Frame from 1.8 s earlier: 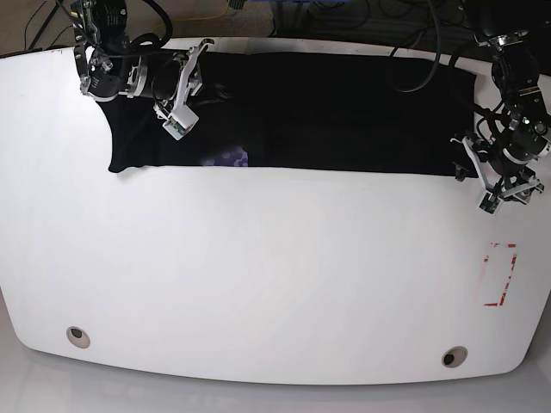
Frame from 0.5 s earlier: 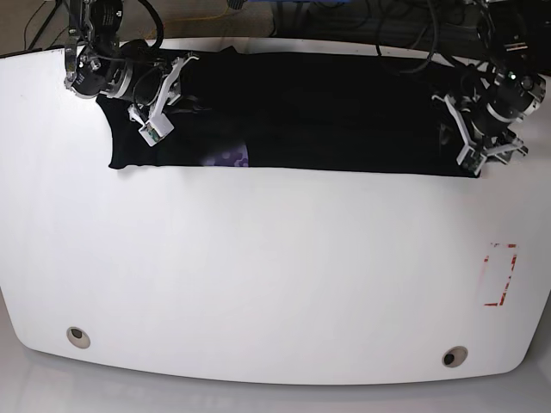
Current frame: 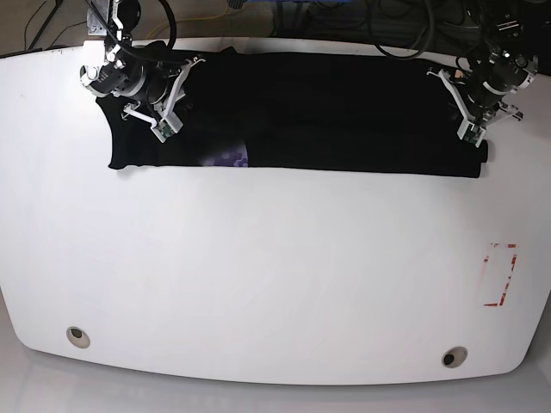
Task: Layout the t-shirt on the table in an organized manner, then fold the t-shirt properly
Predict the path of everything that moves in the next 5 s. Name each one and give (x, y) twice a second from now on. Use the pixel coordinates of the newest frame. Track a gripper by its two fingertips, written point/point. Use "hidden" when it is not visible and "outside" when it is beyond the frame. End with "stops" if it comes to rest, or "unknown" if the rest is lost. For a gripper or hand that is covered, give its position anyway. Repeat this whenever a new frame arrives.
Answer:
black t-shirt: (290, 113) (291, 126) (277, 147) (268, 158) (267, 159) (267, 159) (268, 160) stops
robot's left gripper: (456, 125)/(450, 122) (439, 141)/(433, 138) (431, 171)/(426, 168) (429, 187)/(424, 184) (467, 216)/(443, 202) (480, 222)/(450, 211) (468, 217)/(440, 208) (465, 215)/(438, 208) (456, 215)/(446, 213) (458, 215)/(449, 213) (473, 214)/(464, 211)
robot's right gripper: (196, 108)/(196, 109) (191, 132)/(191, 132) (171, 149)/(171, 149) (172, 148)/(171, 149) (172, 149)/(171, 149) (176, 150)/(175, 150) (176, 150)/(175, 150) (176, 150)/(175, 150) (180, 151)/(180, 151) stops

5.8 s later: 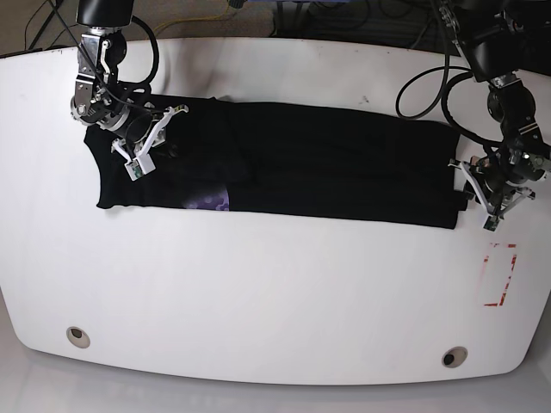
black t-shirt: (273, 161) (273, 161) (274, 161) (277, 161) (281, 158) (284, 149) stops
robot's left gripper: (475, 204)/(466, 200) (479, 221)/(452, 213) (465, 216)/(445, 211) (459, 215)/(454, 214) (472, 215)/(467, 213) (481, 202)/(477, 200) (483, 191)/(478, 189) (487, 179)/(468, 171) (505, 178)/(476, 164) (527, 196)/(496, 186) (517, 164)/(493, 165)

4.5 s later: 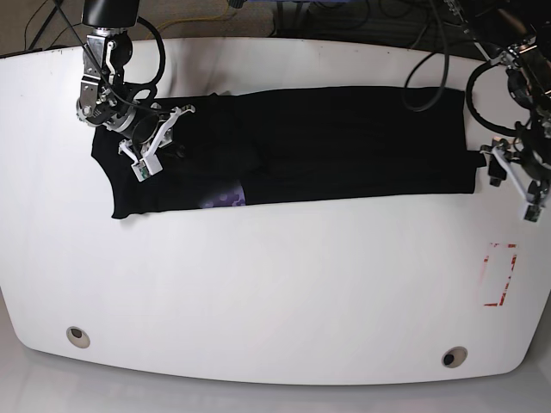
black t-shirt: (285, 146) (285, 146) (285, 146) (285, 146) (287, 151) (287, 151) (286, 154) (286, 156) stops
robot's left gripper: (527, 196)/(496, 186) (517, 164)/(493, 165) (497, 148)/(477, 153) (480, 154)/(460, 157) (461, 168)/(442, 170) (450, 166)/(445, 167) (455, 172)/(453, 172) (450, 194)/(447, 193) (404, 197)/(401, 195) (479, 206)/(449, 203) (489, 177)/(465, 182)

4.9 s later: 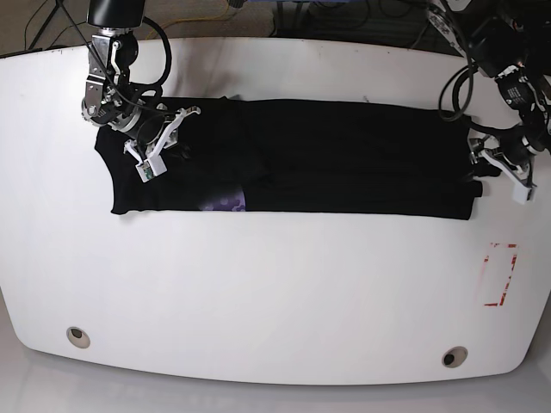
black t-shirt: (287, 158) (287, 158) (287, 158) (287, 158) (287, 159) (288, 159) (291, 159) (292, 159) (284, 163) (276, 166) (262, 168)
robot's left gripper: (485, 178)/(460, 182) (478, 175)/(455, 179) (452, 185)/(430, 189) (438, 190)/(429, 192) (438, 194)/(436, 195) (440, 195)/(439, 196) (448, 197)/(447, 198) (450, 197)/(448, 198) (451, 197)/(450, 198) (421, 223)/(419, 224) (362, 222)/(360, 222)

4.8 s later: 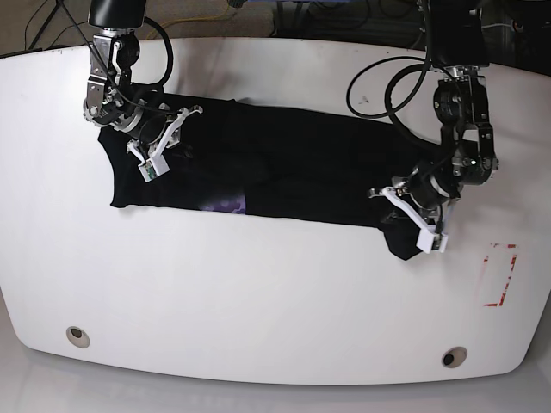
black t-shirt: (271, 169) (247, 167) (243, 166) stops
robot's left gripper: (389, 225)/(387, 225) (333, 217)/(331, 216) (312, 210)/(310, 210) (304, 208)/(294, 204) (276, 198)/(258, 190) (322, 223)/(304, 217) (369, 224)/(351, 220) (366, 217)/(366, 217) (363, 213)/(363, 213) (363, 201)/(363, 201) (363, 205)/(362, 205)
robot's right gripper: (196, 153)/(195, 153) (196, 153)/(195, 153) (199, 154)/(198, 154) (199, 154)/(199, 154) (199, 154)/(199, 154) (201, 154)/(201, 154) (203, 156)/(203, 156) (206, 164)/(205, 164) (186, 190)/(185, 191) (137, 207)/(127, 209) (101, 195)/(66, 188)

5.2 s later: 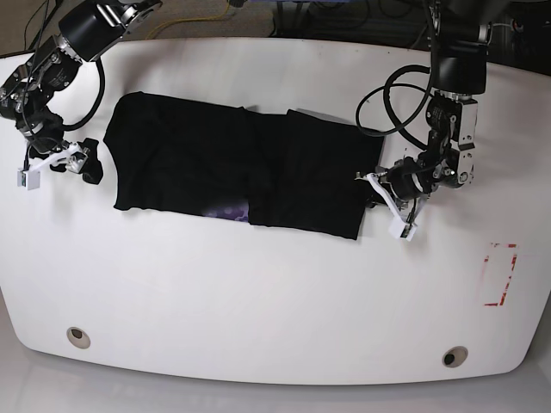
black t-shirt: (242, 164) (245, 165) (247, 166) (250, 167) (249, 168) (241, 171) (242, 180) (245, 189) (255, 189) (262, 190) (261, 190)
robot's left gripper: (365, 205)/(364, 205) (368, 204)/(368, 204) (369, 205)/(369, 205) (369, 205)/(369, 205) (369, 204)/(369, 204) (359, 203)/(359, 203) (341, 205)/(341, 205) (323, 203)/(323, 203) stops
robot's right gripper: (95, 184)/(65, 173) (114, 167)/(91, 155) (148, 170)/(126, 160) (166, 174)/(144, 166) (164, 170)/(161, 170) (150, 180)/(148, 180) (177, 192)/(174, 193) (231, 205)/(229, 206) (250, 204)/(248, 205) (265, 205)/(263, 207) (288, 202)/(258, 217)

